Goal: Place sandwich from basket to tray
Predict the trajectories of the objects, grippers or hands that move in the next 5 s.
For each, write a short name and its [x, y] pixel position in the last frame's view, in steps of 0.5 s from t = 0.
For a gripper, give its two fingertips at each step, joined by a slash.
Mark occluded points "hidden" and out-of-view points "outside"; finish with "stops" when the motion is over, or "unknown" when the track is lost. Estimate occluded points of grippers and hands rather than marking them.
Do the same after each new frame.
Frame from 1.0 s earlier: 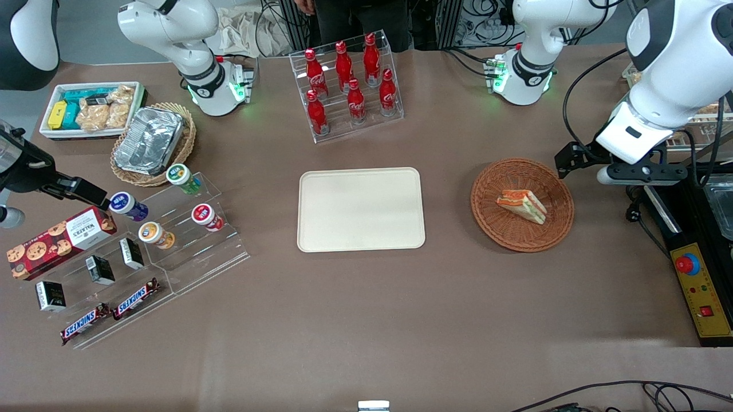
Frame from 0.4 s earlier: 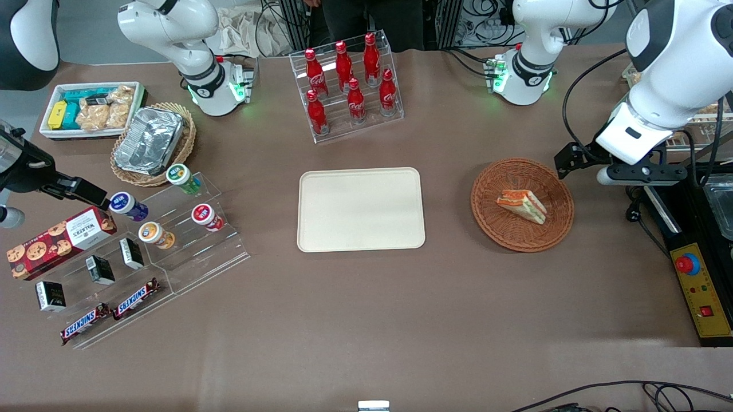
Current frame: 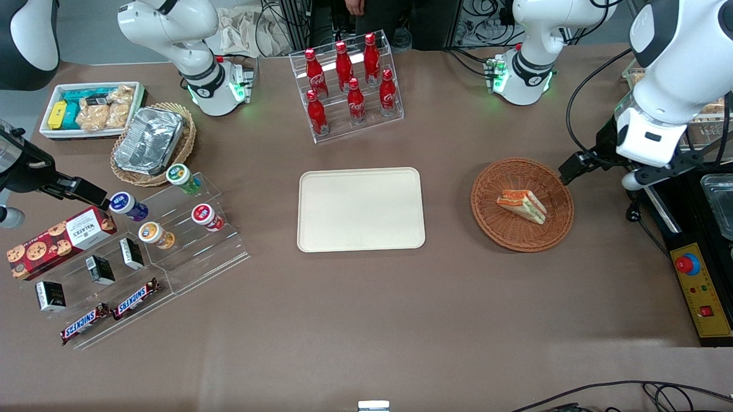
wrapped triangular sandwich: [523, 205] [523, 205] [523, 205] [523, 205] [523, 205] [523, 205] [523, 205] [522, 205] [516, 206] [511, 207] [478, 204]
gripper: [565, 183]/[600, 169] [560, 189]/[581, 161] [548, 202]/[561, 169] [533, 204]/[547, 173] [525, 207]/[539, 179] [521, 211]/[534, 184] [517, 214]/[530, 189] [519, 208]/[525, 196] [527, 210]/[533, 201] [524, 198]/[530, 194] [469, 183]/[477, 181]

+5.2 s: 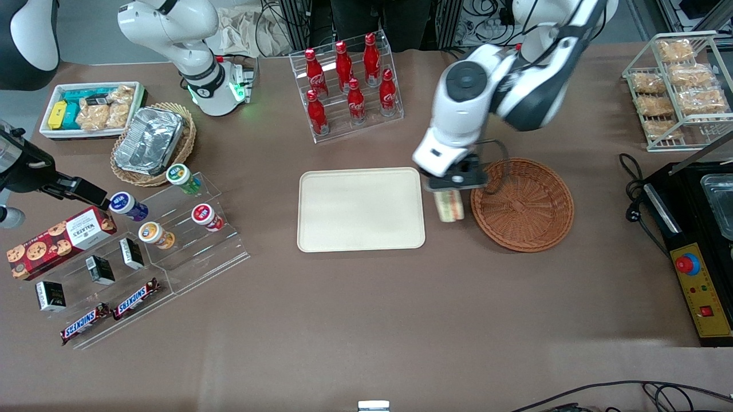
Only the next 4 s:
wrapped triangular sandwich: [448, 201] [410, 205] [407, 211] stops
gripper: [437, 182]/[445, 181] [403, 188]/[410, 188] [402, 199]/[408, 200] [394, 201]/[415, 202] [417, 201]/[452, 195] [475, 202]/[514, 196] [528, 191]/[571, 188] [553, 177]/[598, 179] [563, 182]/[609, 187]

